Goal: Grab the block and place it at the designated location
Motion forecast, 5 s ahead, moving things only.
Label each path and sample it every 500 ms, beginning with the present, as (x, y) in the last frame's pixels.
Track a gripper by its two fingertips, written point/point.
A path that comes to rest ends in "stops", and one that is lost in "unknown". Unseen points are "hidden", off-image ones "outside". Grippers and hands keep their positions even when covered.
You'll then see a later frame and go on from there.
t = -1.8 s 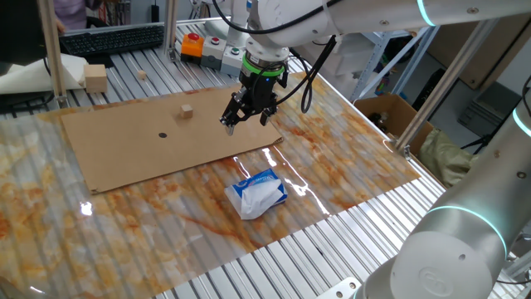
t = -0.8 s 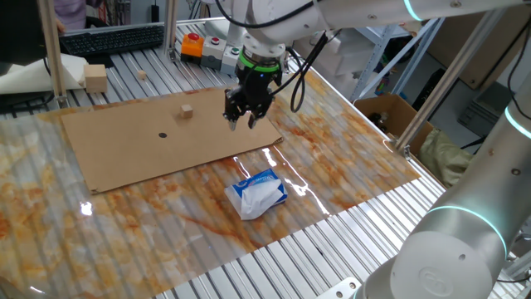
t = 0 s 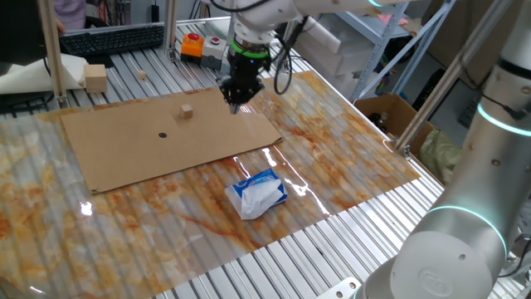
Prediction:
gripper: (233, 113)/(233, 113) (230, 111)/(230, 111) (228, 109)/(228, 109) (229, 110)/(229, 110) (230, 111)/(230, 111) (230, 110)/(230, 110) (228, 108)/(228, 108) (212, 93)/(224, 93) (202, 88)/(221, 87) (196, 84)/(211, 82) (194, 87)/(207, 85)

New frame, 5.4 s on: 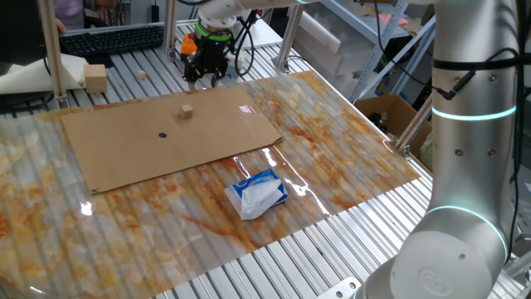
gripper: (194, 90)/(209, 87) (191, 89)/(210, 86) (191, 88)/(210, 86) (192, 89)/(210, 86) (191, 88)/(209, 86) (186, 81)/(205, 79) (184, 78)/(200, 76) (183, 80)/(195, 79) (182, 85)/(195, 84) (183, 85)/(195, 84) (181, 85)/(199, 83)

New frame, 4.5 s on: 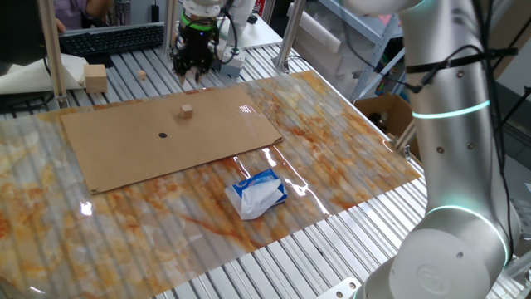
gripper: (183, 84)/(195, 83) (182, 84)/(196, 83) (179, 84)/(198, 82) (181, 85)/(199, 83) (178, 84)/(199, 82) (176, 83)/(202, 80) (174, 82)/(206, 79) (173, 82)/(204, 78) (173, 84)/(205, 81) (171, 88)/(202, 85) (170, 93)/(201, 90)

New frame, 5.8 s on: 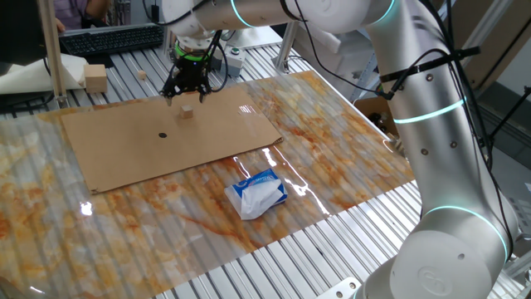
gripper: (170, 105)/(200, 102) (172, 106)/(197, 103) (173, 106)/(198, 103) (173, 106)/(198, 103) (172, 106)/(198, 103) (173, 106)/(198, 103) (172, 106)/(199, 103) (169, 106)/(199, 104) (172, 110)/(200, 108) (174, 112)/(197, 110) (180, 114)/(193, 113)

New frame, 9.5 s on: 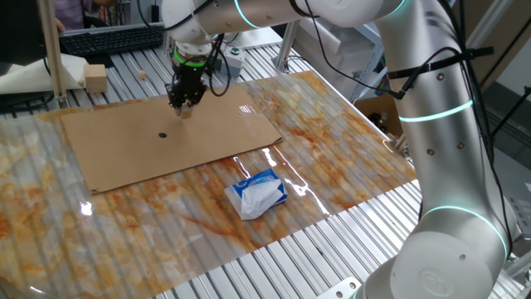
small wooden block: (185, 111) (186, 112) (186, 112) (185, 112) (182, 113) (177, 114) (171, 118) (167, 123) (165, 126) stops
gripper: (179, 115)/(187, 113) (179, 115)/(187, 113) (179, 115)/(186, 113) (179, 115)/(186, 113) (178, 116)/(185, 113) (173, 116)/(181, 114) (166, 120)/(174, 118) (162, 125)/(169, 123) (159, 129)/(167, 127) stops

